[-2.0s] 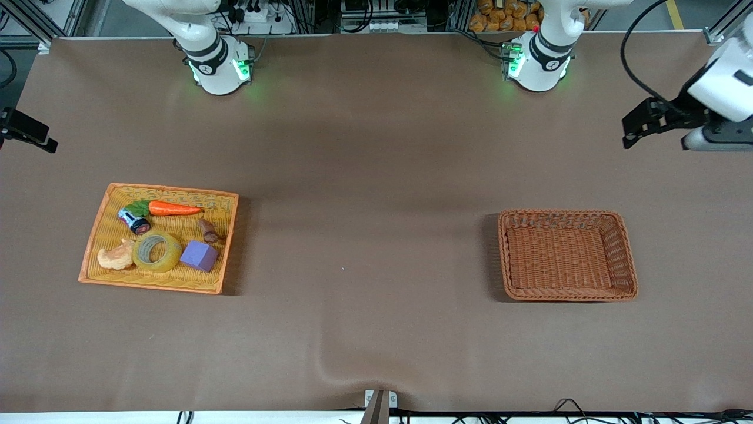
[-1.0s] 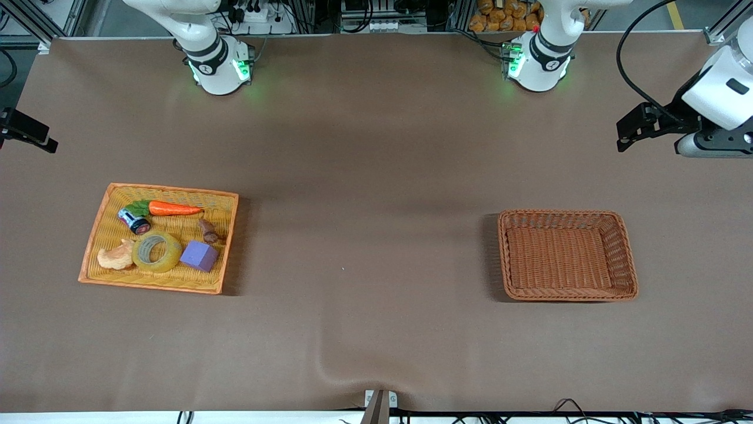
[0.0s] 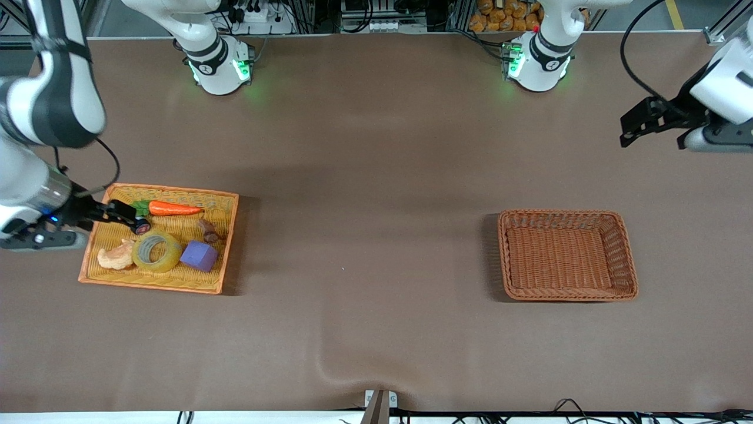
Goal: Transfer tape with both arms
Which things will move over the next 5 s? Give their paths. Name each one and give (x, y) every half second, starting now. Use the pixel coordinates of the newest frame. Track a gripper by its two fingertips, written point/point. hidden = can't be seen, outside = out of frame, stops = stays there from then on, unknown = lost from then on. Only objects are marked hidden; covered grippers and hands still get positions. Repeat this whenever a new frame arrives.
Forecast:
yellow tape roll: (156, 252) (156, 252) (156, 252) (159, 252) (154, 246) (151, 243) (249, 232) (347, 221) (360, 228) stops
robot's left gripper: (625, 142)/(678, 144) (657, 130)/(710, 128) (638, 139)/(690, 138) (602, 175)/(648, 175) (614, 185)/(662, 184) (619, 183)/(668, 182) (626, 183)/(675, 181) (617, 200)/(664, 198) (587, 215)/(629, 214) (524, 231)/(557, 225) (449, 226)/(482, 217)
robot's right gripper: (92, 227)/(133, 225) (121, 242)/(156, 231) (137, 247)/(166, 230) (156, 242)/(175, 231) (158, 233)/(164, 229) (153, 227)/(161, 223) (271, 218)/(279, 215) (371, 211)/(378, 210) (373, 224)/(381, 223) (358, 221)/(389, 219) (256, 211)/(299, 213)

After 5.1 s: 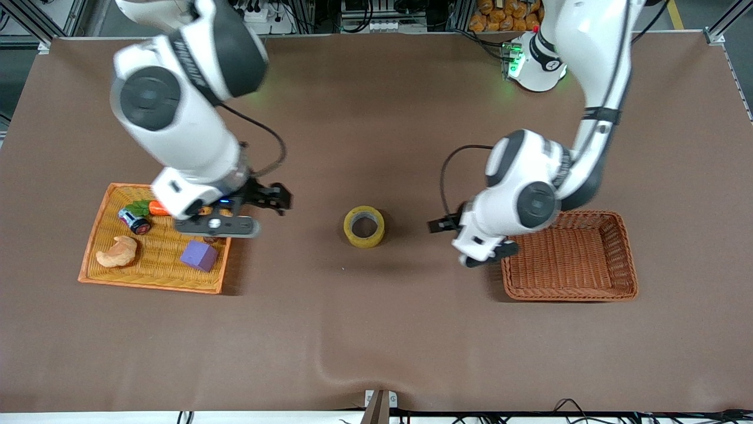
yellow tape roll: (364, 226) (364, 226) (364, 226) (372, 234) (380, 241) (426, 246) (541, 244) (568, 243) (575, 243) (576, 244) (568, 249)
robot's left gripper: (434, 225)/(467, 216) (370, 217)/(400, 207) (368, 230)/(396, 220) (367, 230)/(390, 222) (378, 236)/(385, 233) (426, 241)/(433, 238) (543, 232)/(550, 226) (631, 235)/(636, 229) (601, 231)/(606, 225) (579, 241)/(585, 237) (571, 250)/(587, 238)
robot's right gripper: (236, 210)/(281, 211) (135, 191)/(183, 188) (80, 158)/(128, 156) (33, 149)/(81, 146) (31, 139)/(78, 138) (18, 135)/(67, 136) (17, 133)/(66, 134) (24, 131)/(73, 131) (18, 130)/(69, 130) stops

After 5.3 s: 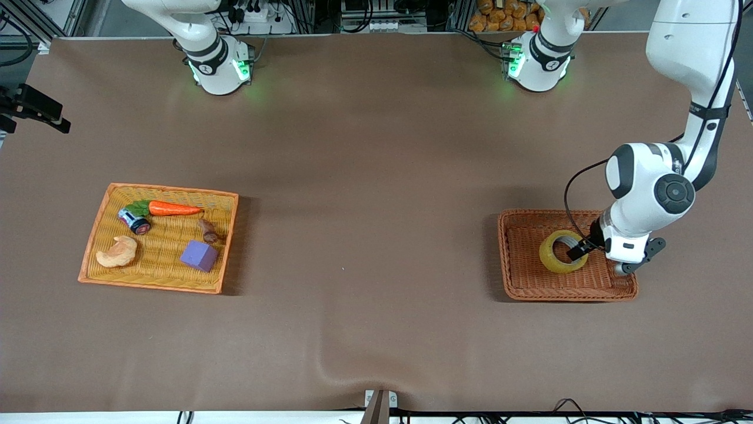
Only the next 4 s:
robot's left gripper: (572, 255)/(596, 237) (567, 252)/(595, 237) (573, 228)/(611, 223) (598, 202)/(643, 203) (619, 181)/(667, 182) (637, 168)/(687, 167) (634, 161)/(683, 160) (640, 150)/(691, 151) (643, 143)/(695, 145)
robot's right gripper: (16, 128)/(67, 129) (16, 128)/(67, 129) (16, 128)/(67, 129) (15, 129)/(66, 129) (11, 130)/(61, 130) (2, 129)/(52, 132) outside/(49, 132) stops

